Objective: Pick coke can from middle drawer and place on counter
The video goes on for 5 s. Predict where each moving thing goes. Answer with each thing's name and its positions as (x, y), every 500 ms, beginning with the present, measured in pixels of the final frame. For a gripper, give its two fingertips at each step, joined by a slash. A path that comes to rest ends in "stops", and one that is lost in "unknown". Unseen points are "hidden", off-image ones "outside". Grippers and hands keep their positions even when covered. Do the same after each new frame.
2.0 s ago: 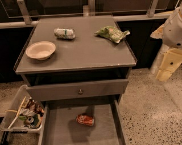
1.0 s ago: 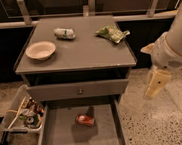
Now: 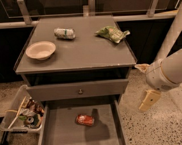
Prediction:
robot gripper: (135, 66)/(141, 110) (126, 75)/(131, 118) (116, 86)/(118, 127) (114, 91)/(115, 130) (113, 91)/(113, 130) (107, 94)/(106, 131) (104, 97)/(100, 131) (102, 101)/(98, 133) (101, 102)/(97, 134) (100, 105)/(94, 134) (99, 107)/(93, 135)

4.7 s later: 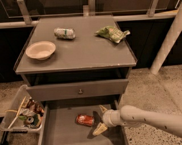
red coke can: (85, 120) (85, 120) (85, 120) (85, 120) (85, 120) (86, 119) (86, 121) (88, 122) (92, 119) (97, 114) (102, 108)
robot gripper: (100, 106)/(94, 135) (98, 108)/(92, 135) (97, 108)/(90, 135) (95, 110)/(88, 133) (93, 113)/(88, 129) (92, 114)/(88, 126) (93, 116)/(89, 128) (95, 117)/(91, 129) (99, 113)/(95, 127) (104, 108)/(101, 123) (108, 101)/(106, 117)

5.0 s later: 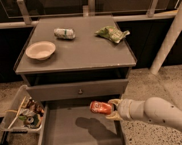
red coke can: (102, 108) (103, 104) (103, 98) (103, 88) (104, 77) (104, 66) (103, 54) (100, 43) (95, 41) (89, 42) (87, 43)
robot gripper: (108, 101)/(106, 117) (110, 97)/(107, 114) (110, 90)/(108, 107) (110, 79)/(108, 97) (112, 67)/(109, 87) (112, 56)/(110, 76) (111, 45)/(107, 63) (109, 36)/(104, 52) (104, 35)/(98, 49) (98, 37)/(91, 49) (96, 39)/(89, 51)

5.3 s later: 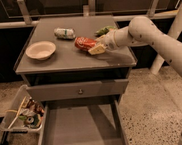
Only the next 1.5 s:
robot gripper: (95, 40)/(88, 51) (97, 37)/(88, 54) (99, 35)/(88, 57) (101, 33)/(88, 59)

